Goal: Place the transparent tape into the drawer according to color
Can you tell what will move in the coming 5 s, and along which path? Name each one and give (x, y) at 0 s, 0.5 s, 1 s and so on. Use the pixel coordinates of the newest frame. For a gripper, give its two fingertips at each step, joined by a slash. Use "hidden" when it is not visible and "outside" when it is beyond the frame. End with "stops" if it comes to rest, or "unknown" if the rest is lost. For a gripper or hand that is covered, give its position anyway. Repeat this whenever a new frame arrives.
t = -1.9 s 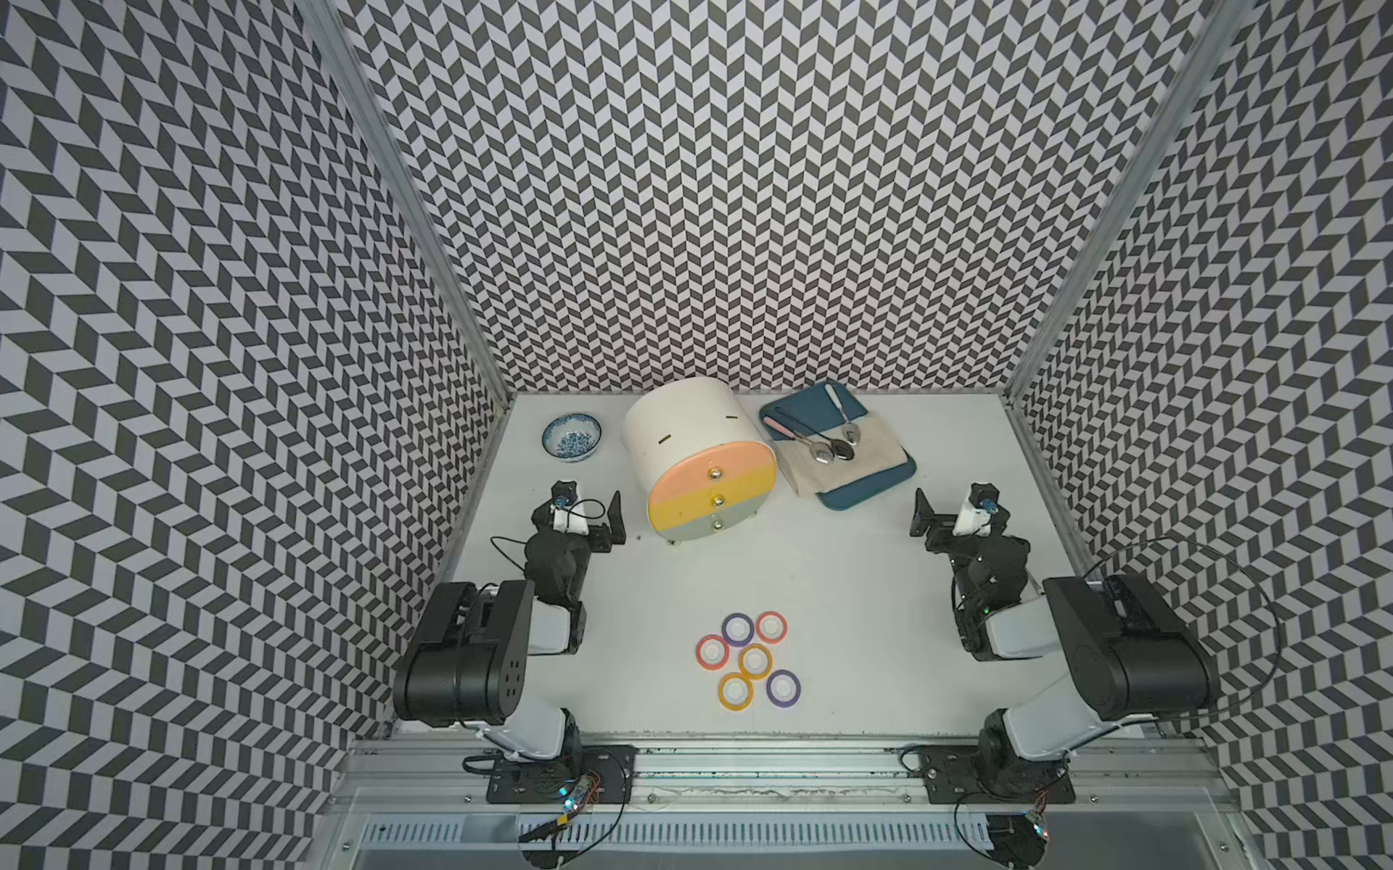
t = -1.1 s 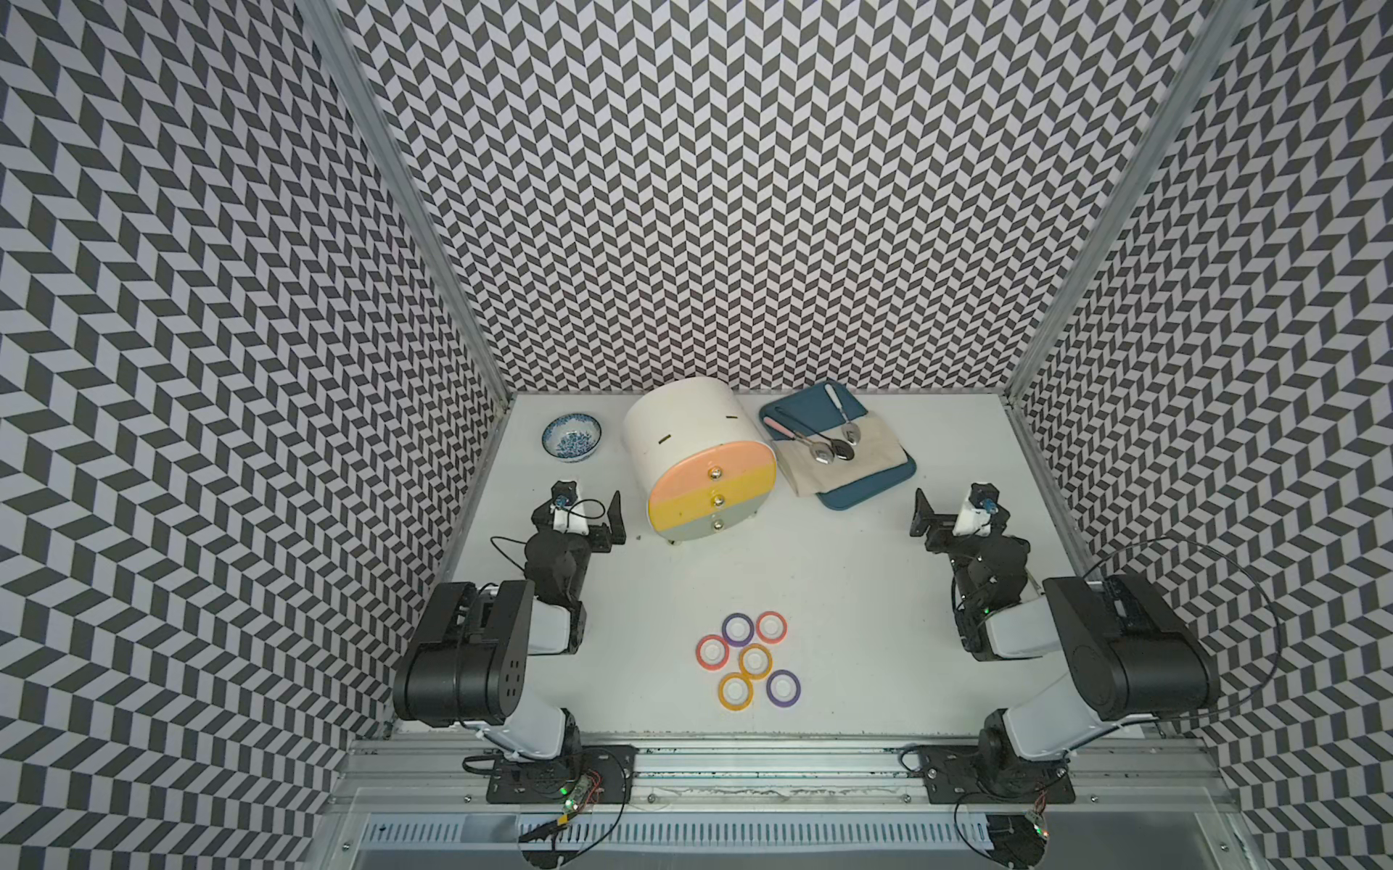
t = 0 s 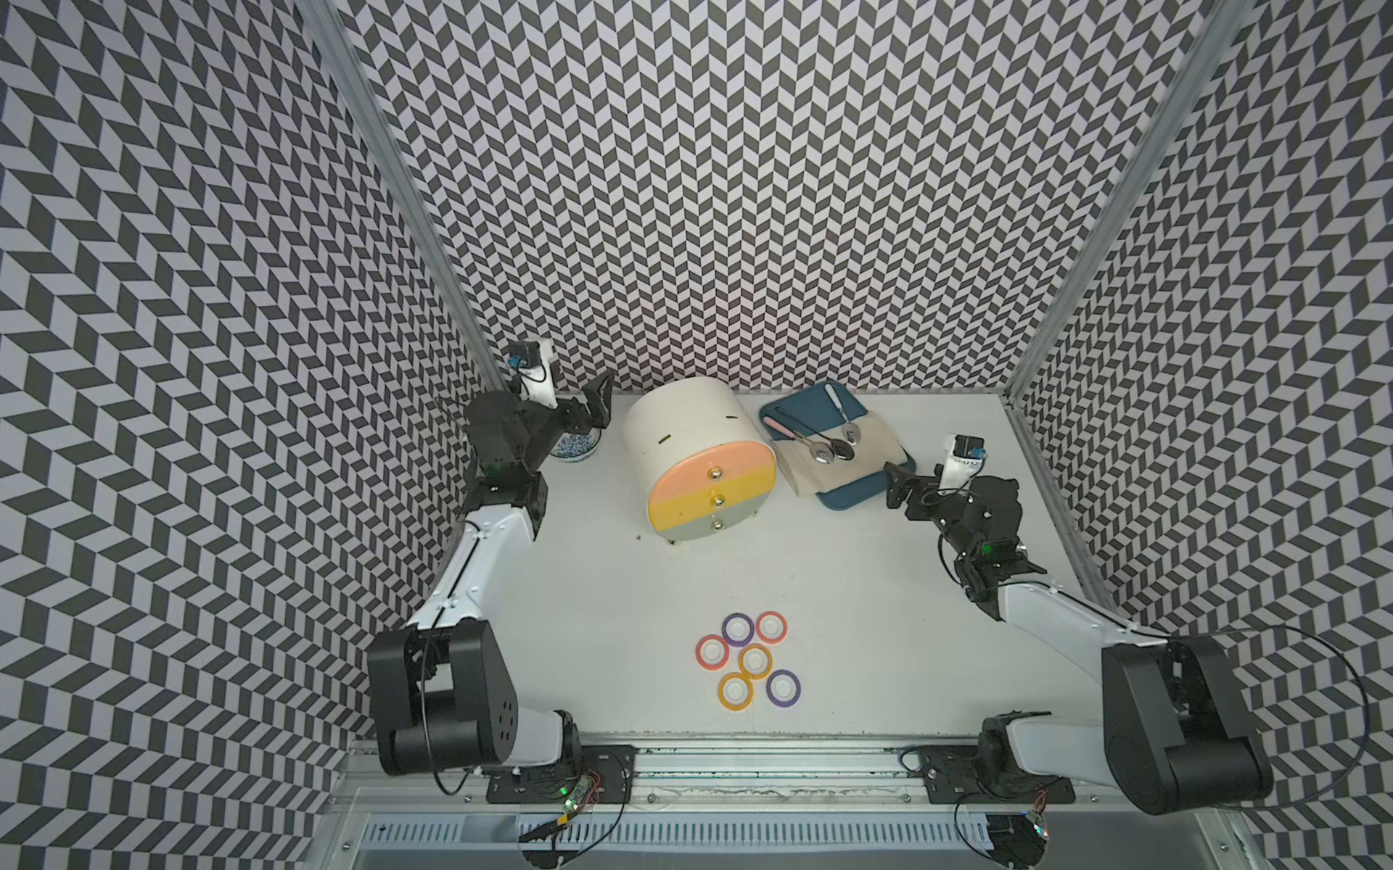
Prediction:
robot's left gripper: (560, 367)/(612, 373) (638, 337)/(676, 357) (677, 353)/(708, 375) (692, 374)/(718, 394) (705, 380)/(735, 405) (648, 369)/(697, 389) (629, 461)/(674, 461) (635, 454)/(673, 451) stops
robot's right gripper: (885, 465)/(932, 468) (875, 474)/(919, 474) (873, 476)/(917, 476) (874, 478)/(917, 478) (873, 479)/(916, 480) (807, 484)/(849, 469) (757, 510)/(797, 484) (724, 492)/(764, 468) (719, 484)/(752, 469) stops

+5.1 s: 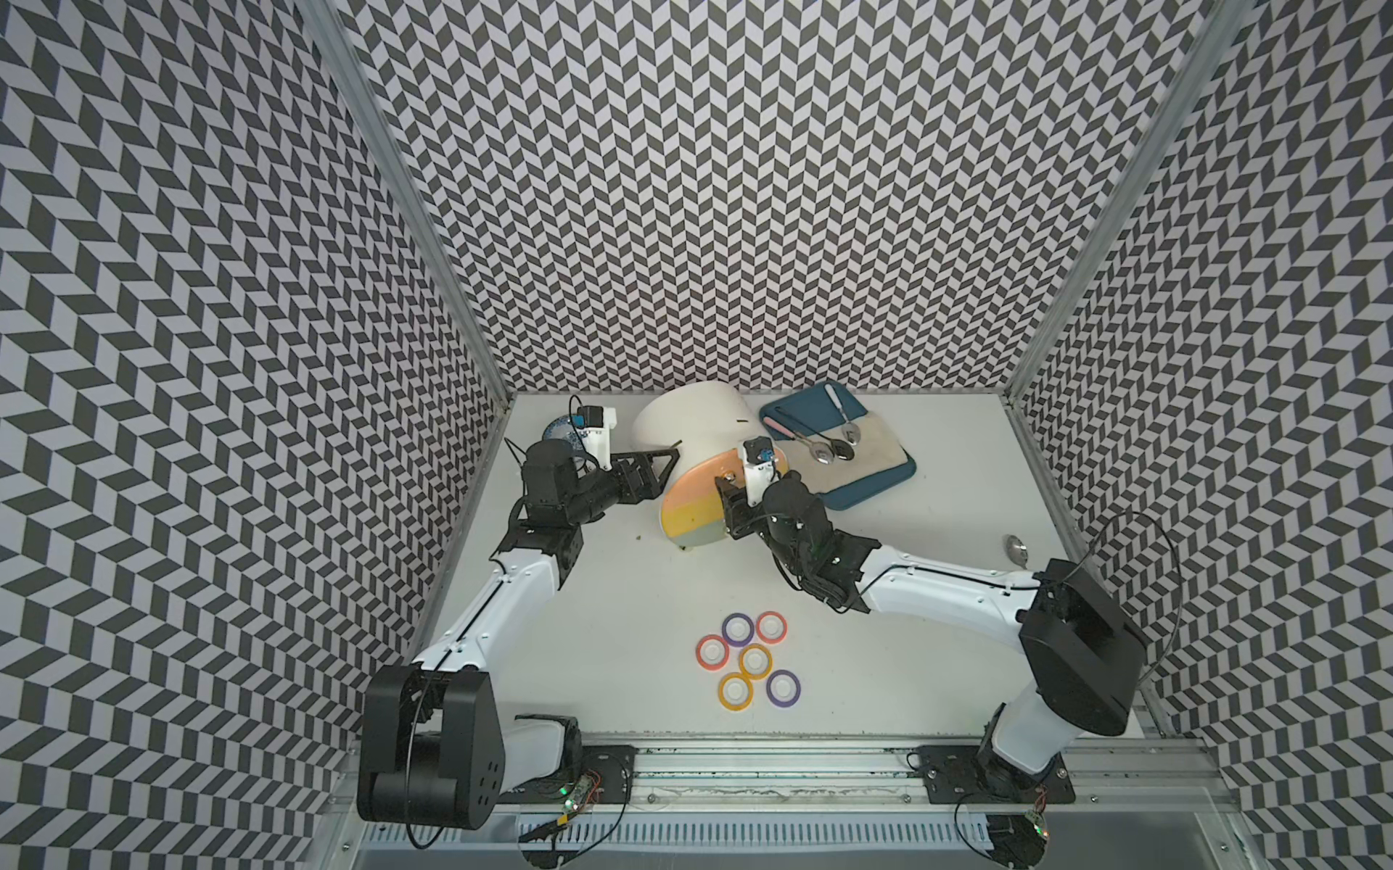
robot's left gripper: (643, 455)/(678, 453) (644, 456)/(678, 454) (643, 456)/(678, 454) (640, 458)/(676, 456) (639, 458)/(676, 457) (637, 457)/(676, 457) (635, 454)/(675, 456) (630, 479)/(671, 483) (619, 498)/(662, 499) (616, 507)/(658, 507) (615, 510)/(657, 509)
robot's right gripper: (716, 479)/(743, 469) (722, 477)/(734, 473) (727, 484)/(739, 480) (739, 508)/(750, 503) (735, 523)/(766, 511) (744, 548)/(797, 525) (762, 626)/(805, 598) (779, 664)/(809, 641) (786, 686)/(811, 664) (785, 689)/(802, 671) (787, 681)/(793, 675)

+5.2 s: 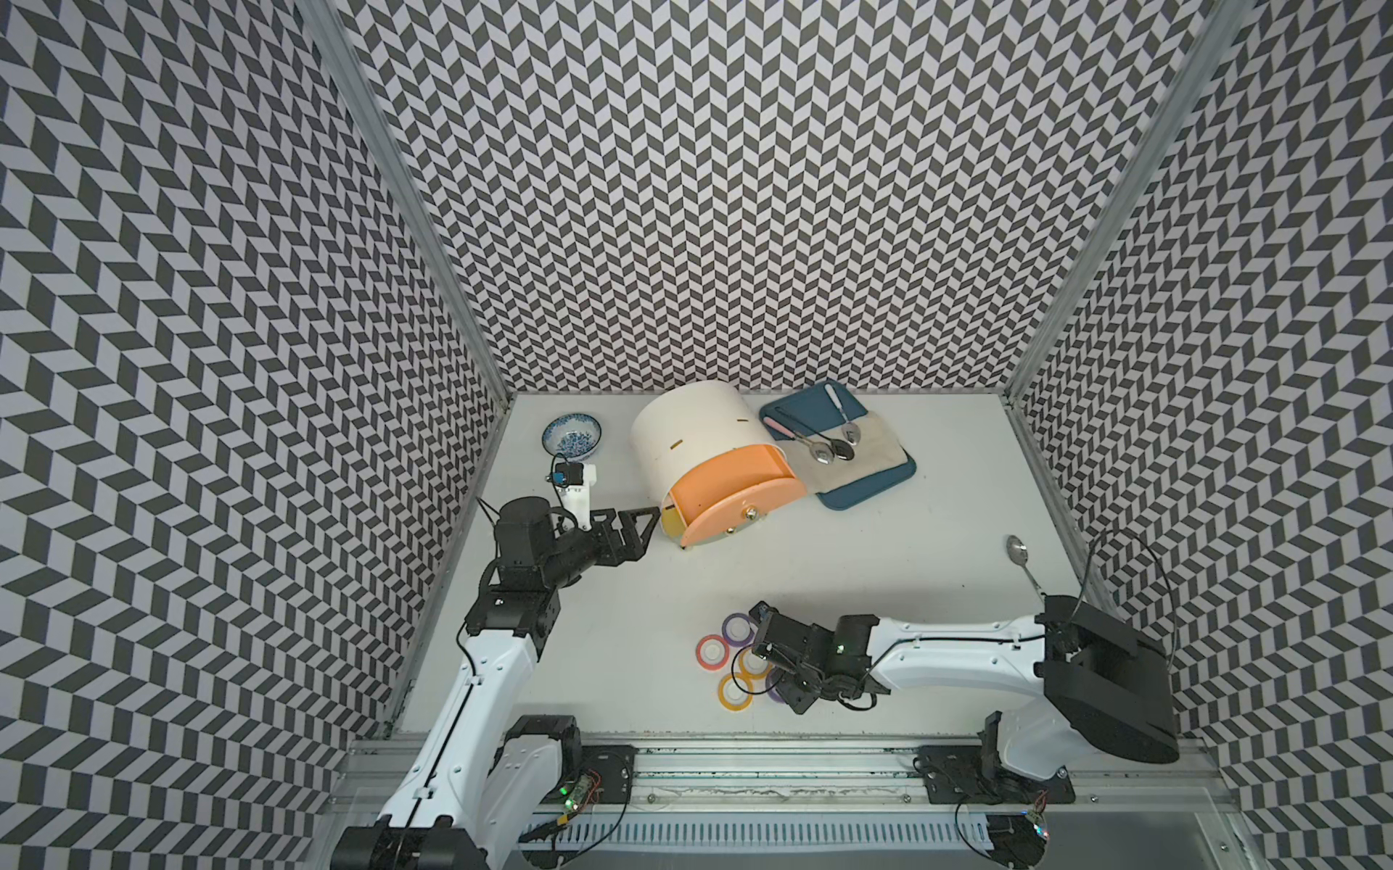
robot's right gripper: (787, 679)/(793, 673) (801, 662)/(802, 661) (788, 666)/(811, 645) (778, 694)/(796, 670) (778, 705)/(793, 685) (779, 710)/(791, 692) (779, 705)/(784, 697) (784, 689)/(790, 682) (787, 643)/(793, 637) (789, 556)/(797, 551) (775, 473)/(783, 469)

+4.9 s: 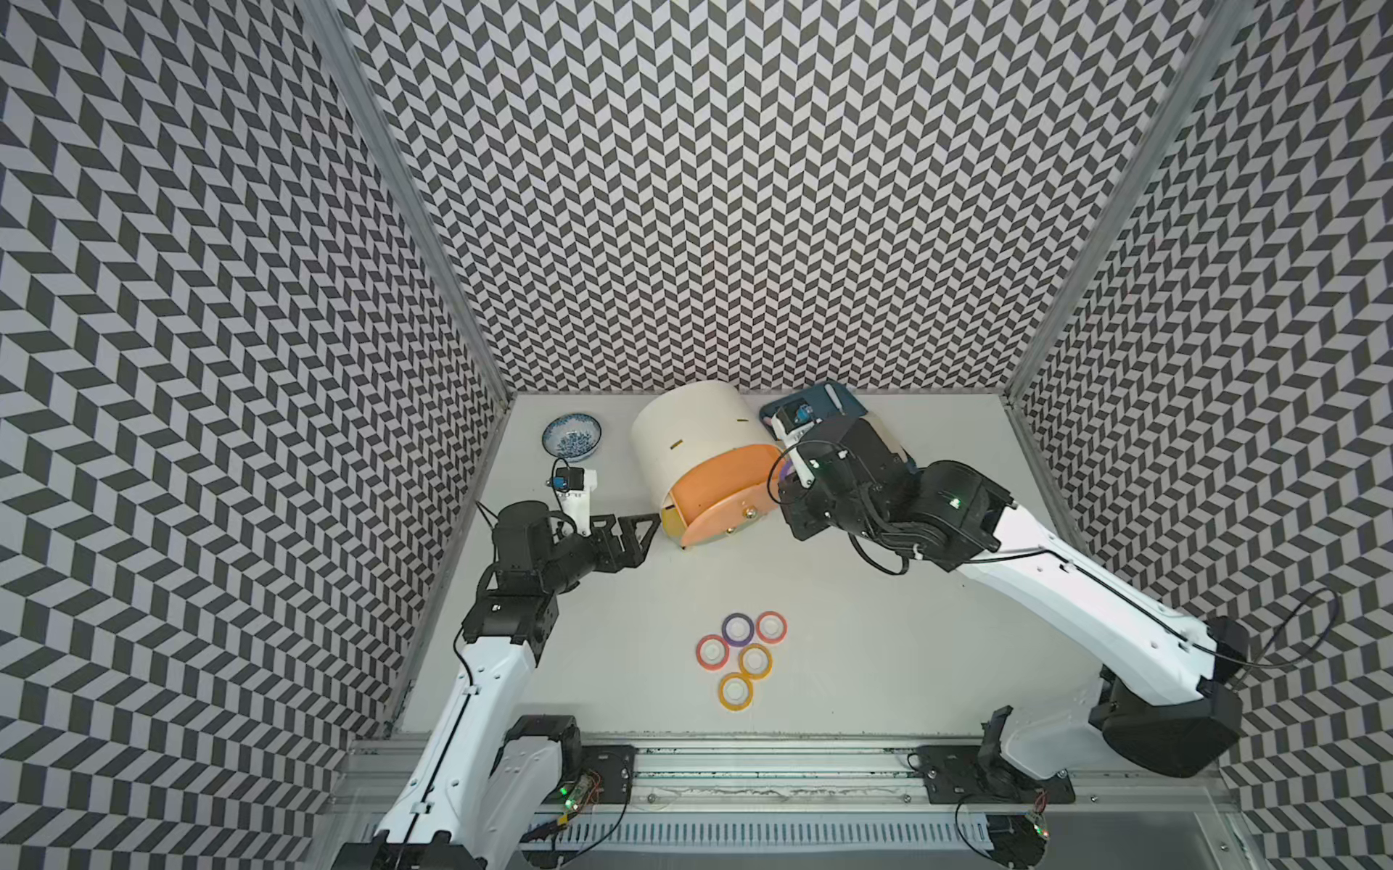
robot's left gripper: (615, 518)/(657, 517) (614, 517)/(656, 517) (615, 523)/(657, 522) (617, 535)/(659, 530) (655, 566)/(700, 567) (696, 609)/(747, 624) (717, 627)/(763, 646) (737, 620)/(768, 633) (743, 624)/(763, 634) (740, 626)/(756, 634) (735, 628)/(750, 636)
robot's right gripper: (783, 485)/(791, 481) (749, 460)/(757, 456) (741, 470)/(748, 466) (727, 478)/(757, 462) (750, 505)/(801, 478) (798, 541)/(850, 521) (823, 547)/(874, 533) (838, 544)/(885, 535) (847, 543)/(891, 536) stops

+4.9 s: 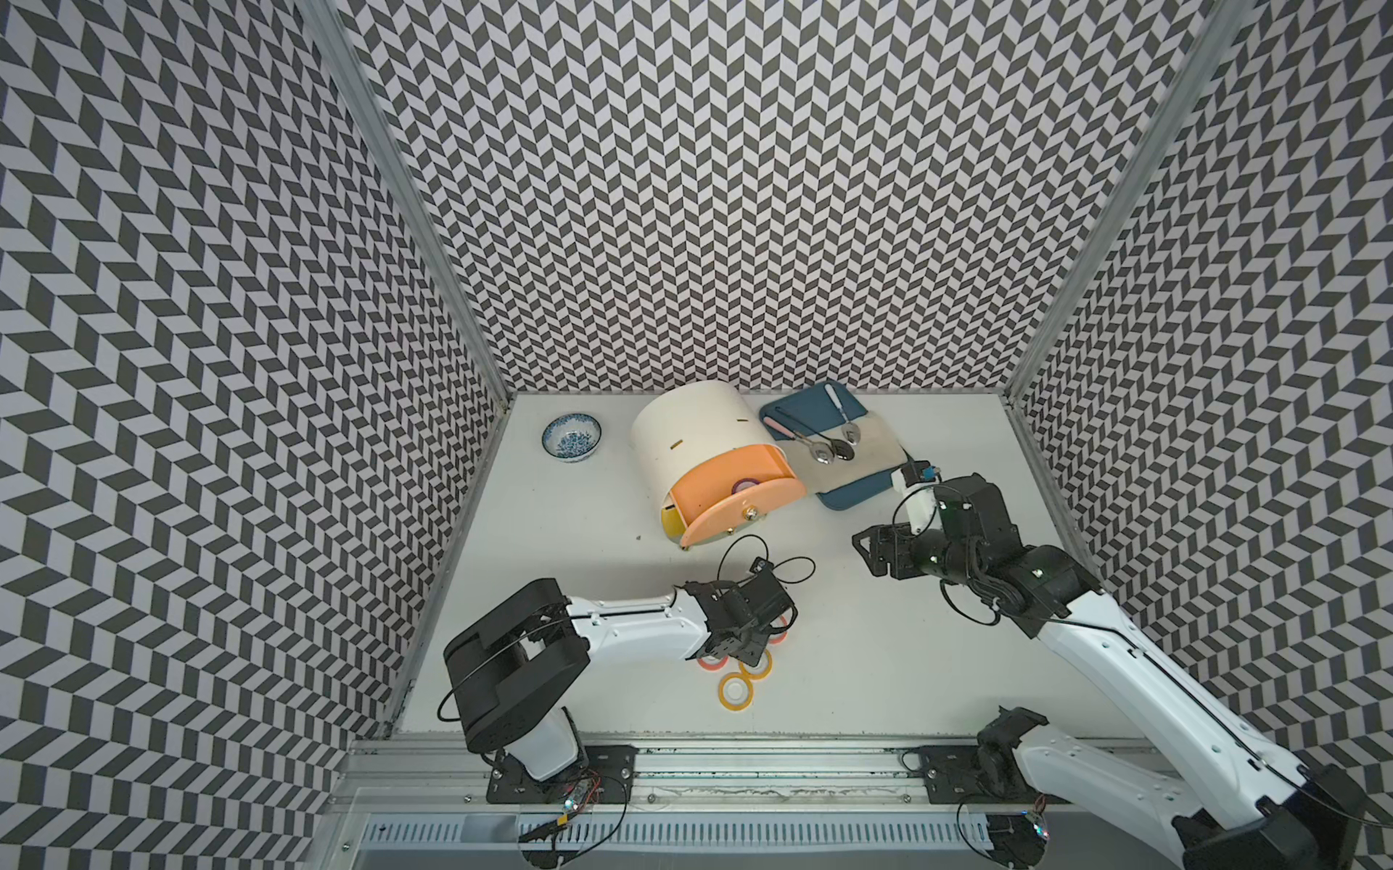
robot's left gripper: (735, 628)/(751, 636) (739, 629)/(754, 638) (747, 633)/(755, 639) (739, 628)/(747, 633) (736, 620)/(740, 622) (724, 622)/(748, 639) (715, 613)/(737, 626) (714, 618)/(734, 631) (730, 624)/(737, 629) (729, 622)/(736, 627) (721, 614)/(729, 618)

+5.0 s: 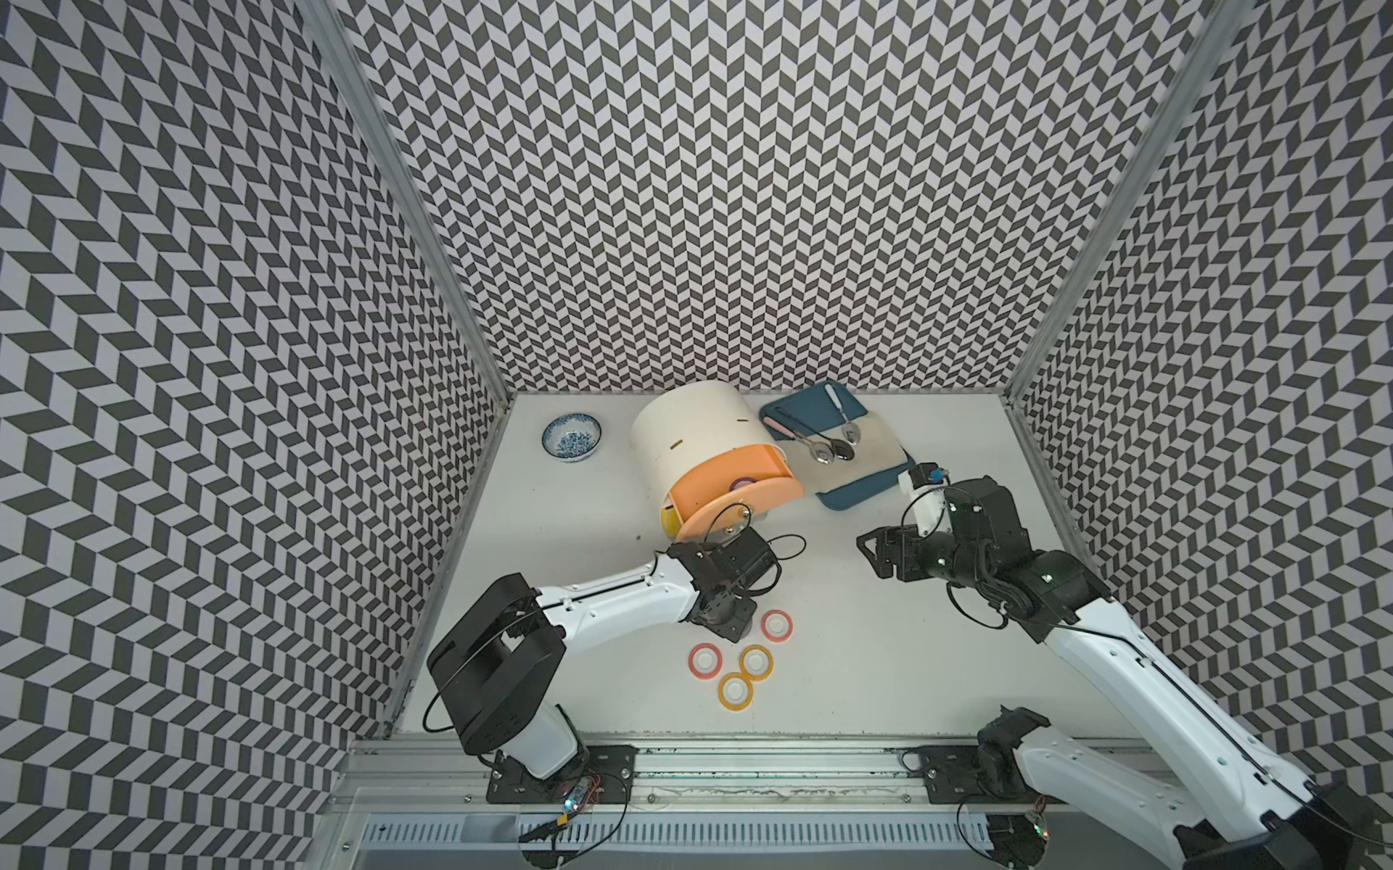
robot's left gripper: (721, 614)/(729, 618) (718, 612)/(719, 612) (709, 609)/(739, 625) (705, 619)/(746, 640) (712, 619)/(743, 636) (712, 618)/(740, 633) (705, 620)/(739, 639) (712, 623)/(739, 639) (703, 612)/(731, 627) (693, 600)/(723, 614) (696, 582)/(728, 595)

